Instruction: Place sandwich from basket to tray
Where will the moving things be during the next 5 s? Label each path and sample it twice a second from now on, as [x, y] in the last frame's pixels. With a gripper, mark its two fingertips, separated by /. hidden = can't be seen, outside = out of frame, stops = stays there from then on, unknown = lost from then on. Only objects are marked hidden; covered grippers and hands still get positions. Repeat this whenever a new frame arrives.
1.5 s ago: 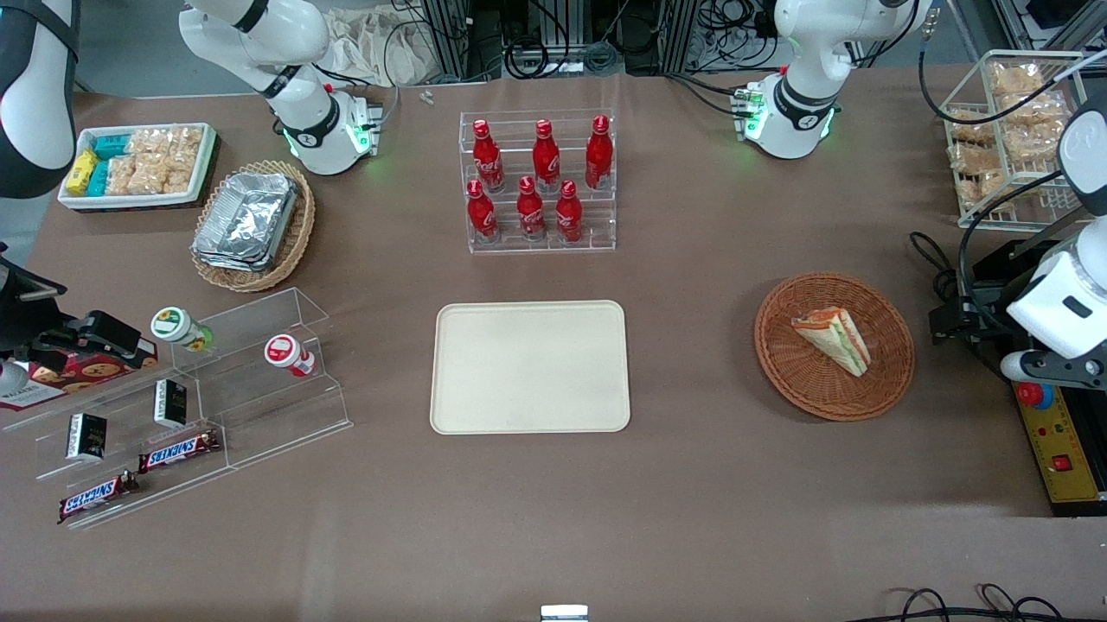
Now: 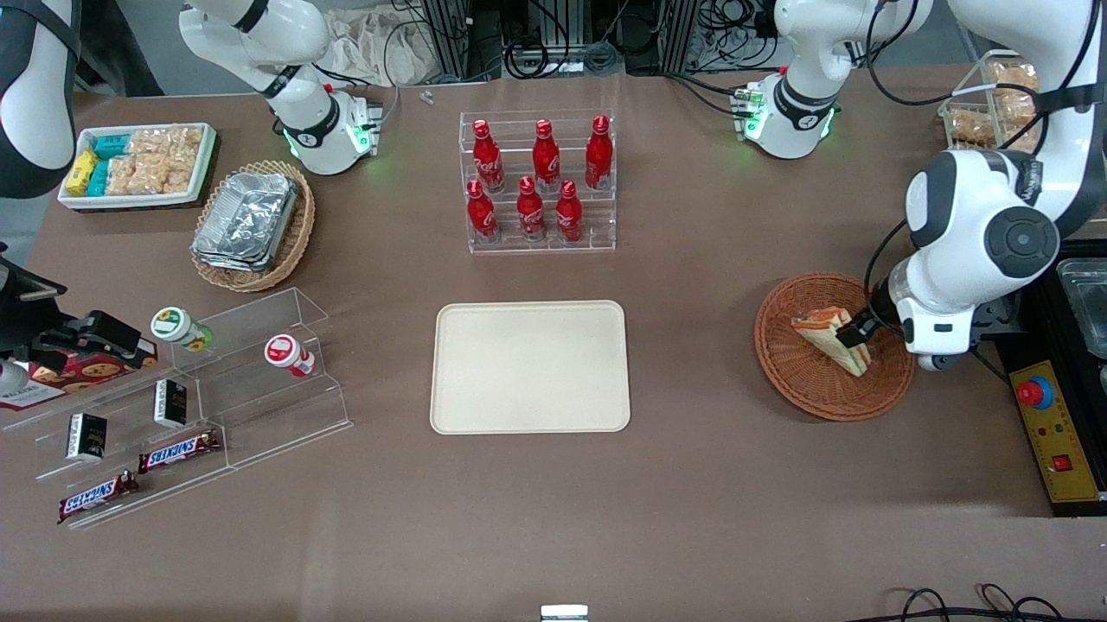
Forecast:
triangular wrapped sandwich: [835, 339] [835, 339] [835, 339] [836, 339] [840, 343] [864, 345] [898, 344] [743, 351] [598, 358] [599, 363] [605, 366]
gripper: [843, 337]/[877, 301] [827, 341]/[852, 303] [825, 340]/[849, 302] [820, 341]/[843, 305] [825, 334]/[833, 320] [854, 336]/[859, 328] [896, 331]/[904, 324] [710, 332]/[720, 330] [595, 336]/[604, 336] [596, 341]/[604, 341] [602, 346]/[611, 345]

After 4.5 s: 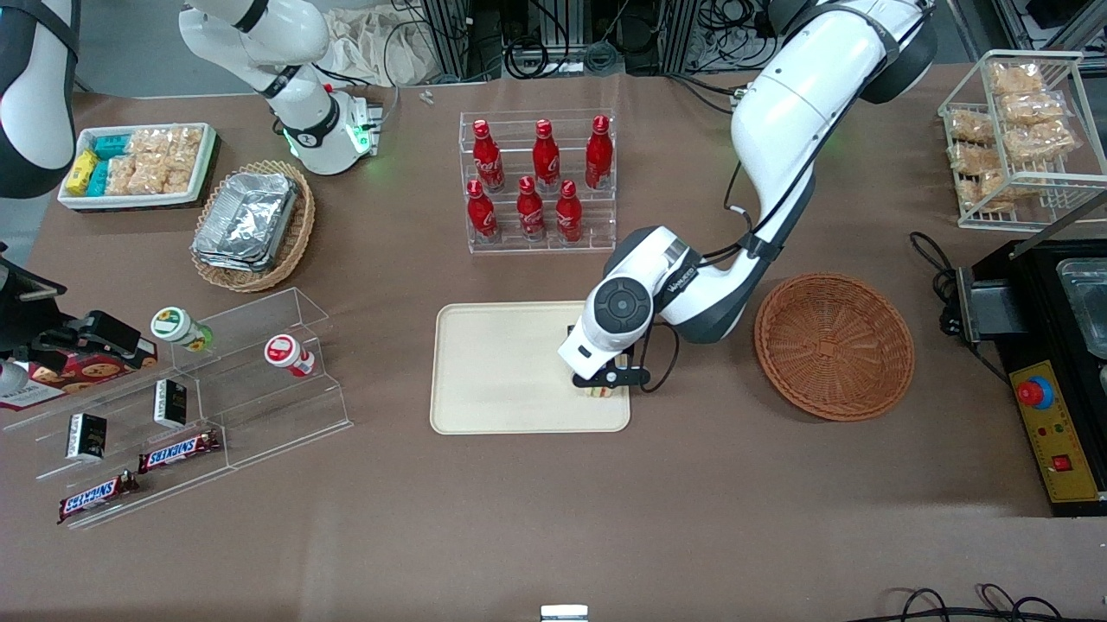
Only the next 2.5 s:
gripper: [596, 340]/[604, 340] [602, 346]/[610, 345] [589, 353]/[626, 349] [629, 377]/[683, 366] [753, 343]/[815, 333] [827, 336]/[890, 328]

